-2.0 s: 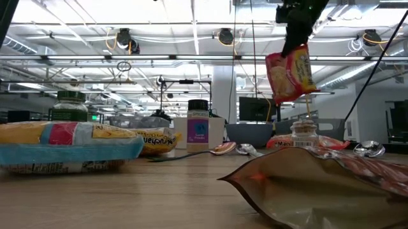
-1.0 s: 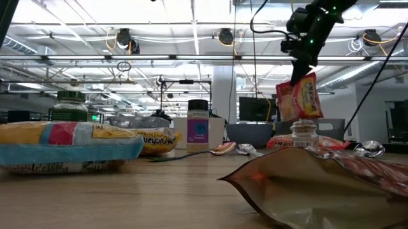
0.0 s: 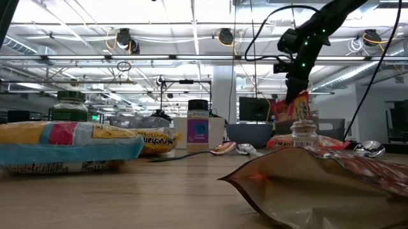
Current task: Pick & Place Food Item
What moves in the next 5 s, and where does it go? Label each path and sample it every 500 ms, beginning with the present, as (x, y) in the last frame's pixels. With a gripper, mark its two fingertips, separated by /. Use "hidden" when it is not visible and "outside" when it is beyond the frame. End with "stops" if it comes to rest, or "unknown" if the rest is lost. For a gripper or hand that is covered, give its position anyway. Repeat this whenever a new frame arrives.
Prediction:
red ramen packet: (293, 116) (297, 120) (301, 124) stops
robot's left gripper: outside outside outside outside (158, 5)/outside (127, 14)/outside (129, 36)/(127, 14) (117, 35)/(114, 11) (109, 33)/(106, 9) (112, 35)/(110, 11) (114, 39)/(114, 15)
robot's right gripper: (286, 102)/(286, 102) (287, 105)/(287, 104) (282, 99)/(284, 98) (251, 56)/(254, 60) (231, 27)/(232, 33) (224, 14)/(225, 21) (200, 7)/(201, 16) outside/(178, 9) outside/(177, 27) (193, 57)/(200, 65) (209, 86)/(219, 94)

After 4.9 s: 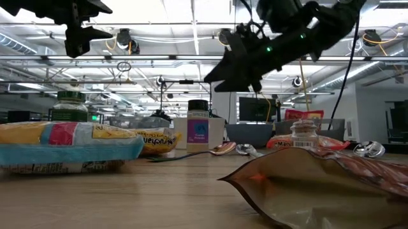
spice bottle with purple label: (198, 126) (198, 126) (198, 126) (193, 126) (193, 126) (193, 126) (190, 126) (185, 126) (184, 109) (185, 66) (188, 39)
robot's left gripper: (113, 37)/(112, 13) (127, 42)/(127, 20) (132, 39)/(132, 17) (132, 40)/(133, 18) (132, 40)/(132, 18) (132, 40)/(132, 18) (132, 40)/(132, 18) (131, 40)/(131, 18) (135, 43)/(135, 20) (165, 34)/(163, 13) (192, 24)/(189, 4)
robot's right gripper: (206, 81)/(216, 90) (210, 106)/(220, 113) (203, 111)/(214, 118) (192, 105)/(202, 112) (193, 109)/(203, 117) (192, 105)/(202, 113) (185, 119)/(195, 127) (176, 123)/(184, 129) (175, 115)/(180, 122) (181, 41)/(181, 56) (181, 27)/(181, 43)

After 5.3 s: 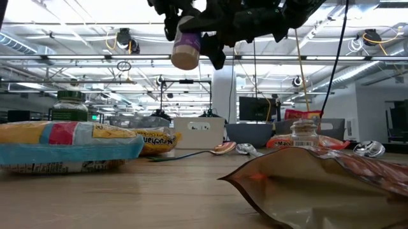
robot's left gripper: (191, 30)/(189, 9) (189, 26)/(186, 4) (183, 38)/(181, 20) (185, 41)/(182, 23) (189, 39)/(187, 24) (190, 39)/(187, 25) (196, 41)/(194, 20) (196, 39)/(195, 20) (197, 37)/(195, 21) (196, 37)/(194, 21) (194, 39)/(192, 23)
robot's right gripper: (181, 29)/(182, 44) (182, 34)/(183, 48) (182, 37)/(183, 51) (182, 37)/(184, 51) (182, 36)/(183, 50) (182, 35)/(183, 50) (182, 32)/(183, 46) (182, 33)/(183, 48) (183, 38)/(184, 52) (183, 34)/(184, 53) (185, 29)/(186, 56)

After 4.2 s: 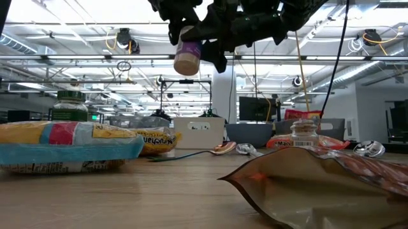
spice bottle with purple label: (189, 47) (186, 47) (182, 46) (183, 51) (193, 69) (200, 90) (204, 100) (202, 108) (204, 114) (207, 120) (207, 122)
robot's left gripper: (196, 37)/(195, 21) (195, 38)/(193, 22) (193, 38)/(191, 23) (183, 43)/(184, 32) (193, 62)/(196, 55) (206, 79)/(211, 73) (204, 87)/(211, 82) (202, 96)/(208, 92) (206, 103)/(211, 99) (208, 104)/(213, 100) (209, 106)/(215, 102)
robot's right gripper: (183, 37)/(184, 51) (183, 31)/(185, 55) (186, 29)/(187, 54) (211, 37)/(216, 52) (236, 37)/(242, 56) (240, 37)/(246, 56) (246, 38)/(249, 57) (249, 47)/(255, 64) (250, 49)/(257, 65) stops

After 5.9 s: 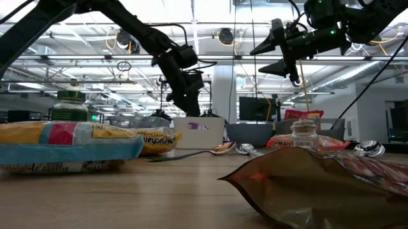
robot's left gripper: (194, 114)/(200, 113) (194, 113)/(201, 112) (191, 114)/(201, 112) (190, 97)/(198, 95) (157, 69)/(167, 64) (149, 52)/(159, 43) (132, 23)/(141, 11) (91, 23)/outside (68, 27)/outside (44, 64)/(63, 31) (75, 112)/(100, 84)
robot's right gripper: (250, 54)/(258, 70) (251, 55)/(258, 70) (251, 55)/(259, 71) (251, 55)/(258, 71) (250, 55)/(258, 71) (250, 54)/(257, 70) (250, 56)/(256, 73) (247, 54)/(256, 73) (239, 59)/(250, 79) (234, 41)/(241, 65) (241, 13)/(237, 45)

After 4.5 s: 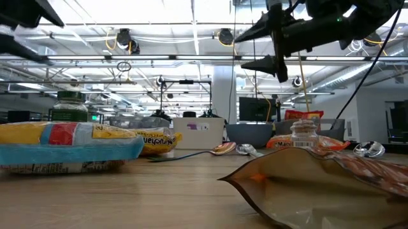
yellow ramen packet: (135, 142) (135, 142) (135, 142) (135, 142) (137, 142) (150, 142) (147, 141) (161, 140) (185, 124) (181, 73) (158, 26)
bottle with green cap: (69, 125) (69, 125) (69, 125) (76, 125) (84, 125) (101, 125) (105, 125) stops
iridescent metal spoon: (194, 153) (194, 153) (194, 153) (194, 153) (194, 153) (194, 153) (194, 153) (194, 153) (209, 154) (215, 155) (215, 155)
robot's left gripper: (44, 64)/(63, 31) (75, 112)/(100, 84) (80, 133)/(107, 113) (78, 148)/(105, 128) (87, 152)/(112, 132) (103, 156)/(126, 135) (110, 151)/(118, 143) (129, 133)/(130, 132) (155, 105)/(156, 105) (166, 44)/(167, 44) outside
robot's right gripper: (234, 41)/(241, 65) (241, 13)/(237, 45) (245, 7)/(238, 41) (244, 8)/(238, 42) (244, 8)/(238, 42) (244, 8)/(239, 42) (244, 8)/(239, 42) (244, 9)/(239, 43) (245, 12)/(240, 46) (245, 12)/(240, 45) outside/(243, 23)

